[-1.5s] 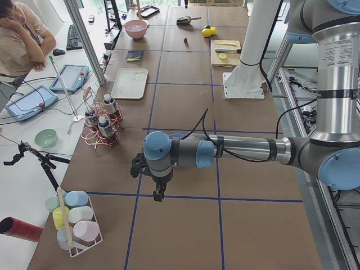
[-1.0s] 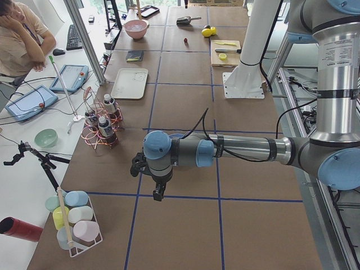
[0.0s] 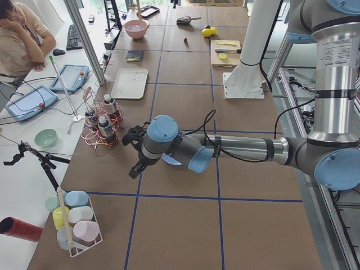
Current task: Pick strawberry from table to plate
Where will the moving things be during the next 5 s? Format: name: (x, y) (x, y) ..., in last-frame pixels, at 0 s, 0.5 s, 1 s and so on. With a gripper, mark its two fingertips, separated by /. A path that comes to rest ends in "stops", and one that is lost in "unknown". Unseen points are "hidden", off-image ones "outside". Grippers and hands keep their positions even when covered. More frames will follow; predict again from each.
blue plate: (178, 149) (178, 149) (178, 149) (178, 149) (178, 149) (173, 135) (166, 117) (167, 104) (172, 95) (178, 86) (181, 82)
left gripper: (132, 178)/(134, 174) (143, 177)/(144, 172) (153, 175)/(154, 170) (163, 173)/(164, 168) (170, 171)/(171, 166) (167, 155)/(169, 150) (162, 135)/(163, 132) (164, 121)/(165, 118) (170, 110)/(171, 107) (176, 100)/(177, 97) (179, 95)/(180, 91)

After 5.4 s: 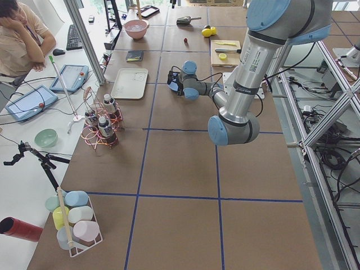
red strawberry: (186, 40) (186, 40) (186, 40) (186, 40) (186, 40) (186, 40) (186, 40) (186, 40) (184, 45) (181, 53) (180, 64)
left gripper: (179, 95)/(181, 91) (153, 104)/(154, 101) (139, 131)/(141, 128) (133, 170)/(135, 166) (132, 195)/(134, 191) (137, 197)/(139, 193) stops
right gripper: (172, 8)/(174, 8) (172, 7)/(174, 7) (173, 9)/(175, 9) (174, 13)/(176, 13) (177, 20)/(179, 20) (180, 28)/(183, 28) (182, 33)/(185, 33) (184, 38)/(186, 38) (183, 45)/(185, 45) (179, 54)/(182, 54) (179, 65)/(181, 64)

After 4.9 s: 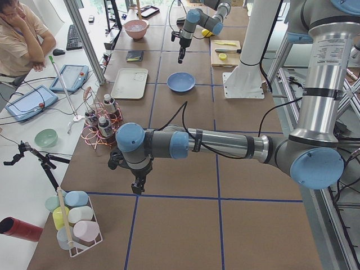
red strawberry: (180, 62) (181, 69) (181, 75) (182, 82) stops
right gripper: (179, 63)/(181, 62) (179, 70)/(182, 69) (180, 77)/(183, 76) (181, 84)/(183, 83) (174, 74)/(176, 73) (164, 54)/(166, 53) (166, 27)/(168, 27) (168, 8)/(170, 8) outside outside outside

